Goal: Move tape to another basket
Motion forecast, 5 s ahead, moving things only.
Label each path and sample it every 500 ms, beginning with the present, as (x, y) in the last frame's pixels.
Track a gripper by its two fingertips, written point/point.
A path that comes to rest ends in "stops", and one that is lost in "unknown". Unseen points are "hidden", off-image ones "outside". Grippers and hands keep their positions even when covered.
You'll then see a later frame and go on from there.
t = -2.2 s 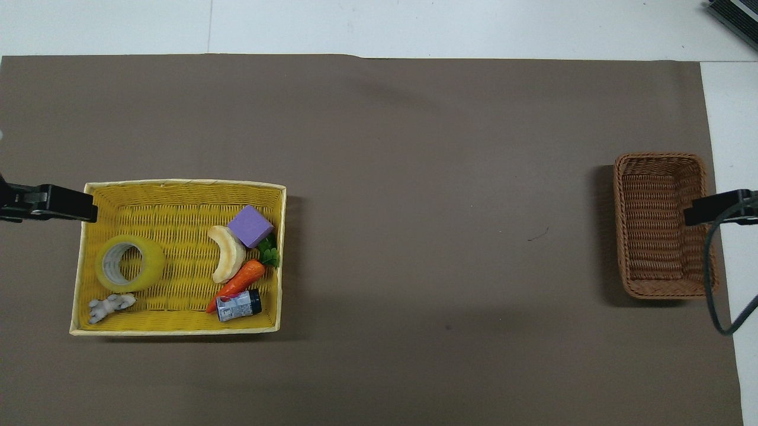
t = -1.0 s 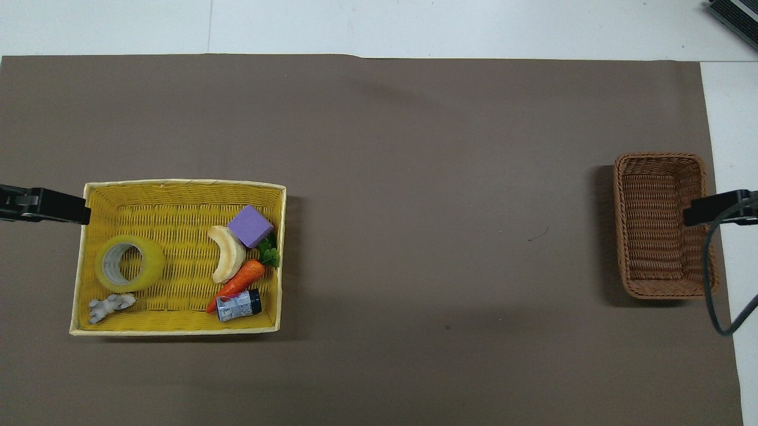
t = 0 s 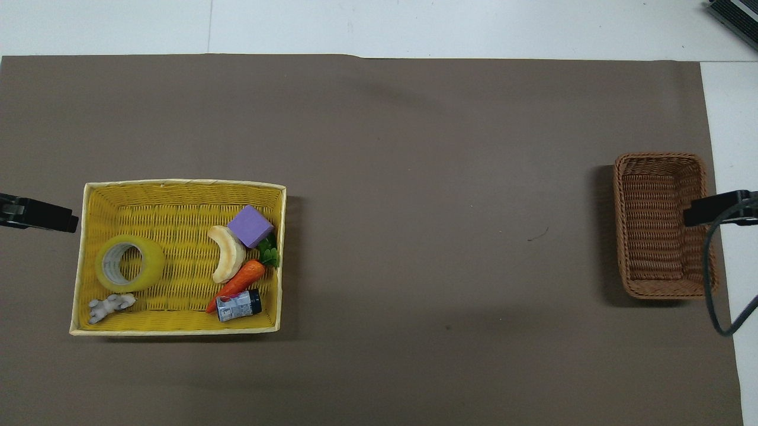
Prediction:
yellow tape roll: (129, 264) (129, 264) (129, 264) (129, 264) (130, 264) (131, 264) (133, 264) (139, 268) (129, 252) (122, 219) (184, 203)
robot's left gripper: (69, 222)/(3, 215) (79, 227)/(20, 224) (101, 235)/(51, 246) (128, 261)/(90, 272) (132, 270)/(102, 280) (130, 269)/(96, 280) (126, 272)/(94, 283) (127, 277)/(117, 281) (111, 260)/(100, 264) (93, 224)/(81, 228) (159, 207)/(147, 209)
robot's right gripper: outside/(690, 217) outside/(690, 217) outside/(690, 217) outside/(690, 217) outside/(690, 217) outside/(691, 217) outside/(691, 217) outside/(691, 217) outside/(688, 214) (705, 210)/(639, 218) (582, 197)/(524, 205)

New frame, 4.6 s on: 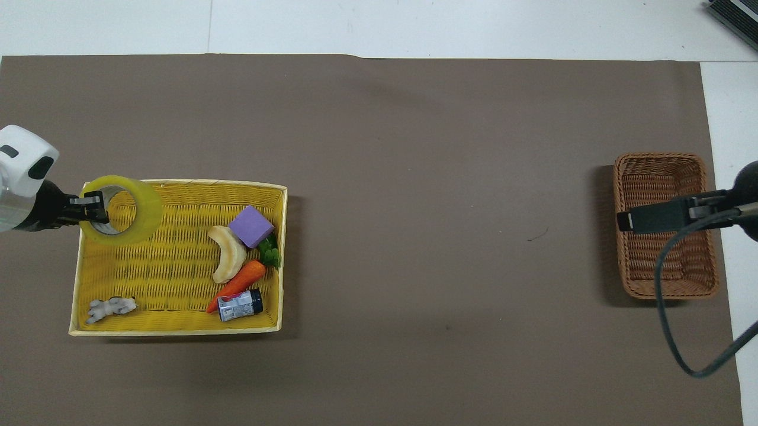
yellow tape roll: (122, 209) (208, 200) (285, 217) (357, 238) (380, 236) (398, 235) (409, 233) (502, 212) (613, 208) (667, 210) (669, 218)
robot's left gripper: (100, 217)/(88, 220) (185, 205)/(173, 208) (280, 225)/(268, 228) (339, 241)/(327, 244) (371, 239)/(360, 242) (384, 241)/(372, 244) (370, 218)/(323, 238) (259, 192)/(213, 212) (153, 183)/(97, 195) (71, 212)/outside (68, 217)/outside
robot's right gripper: (691, 212)/(627, 220) (528, 201)/(473, 206) (434, 233)/(383, 231) (423, 241)/(382, 229) (435, 236)/(399, 224) (424, 243)/(402, 236) (417, 239)/(417, 239) (470, 220)/(470, 220) (625, 219)/(625, 219) (664, 216)/(664, 216) (664, 225)/(664, 225)

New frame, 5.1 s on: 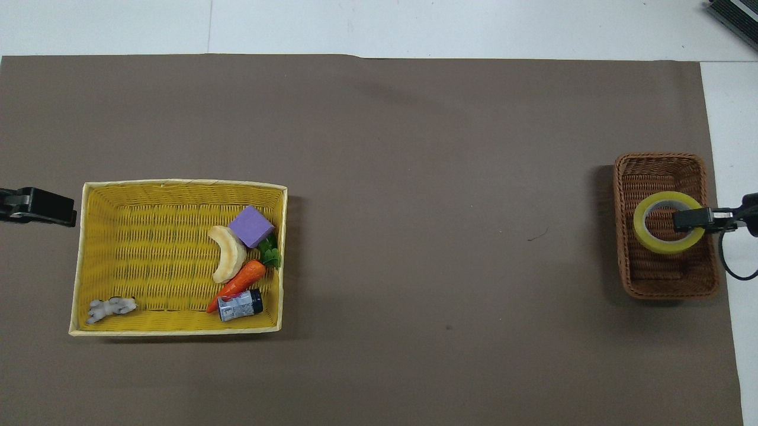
robot's right gripper: (666, 227)/(666, 227) (673, 225)/(673, 225) (668, 226)/(665, 226) (679, 225)/(662, 221) (684, 213)/(667, 210) (691, 179)/(668, 183) (694, 165)/(662, 173) (686, 159)/(642, 164) (626, 175)/(573, 171) (661, 183)/(603, 170) outside/(707, 211)

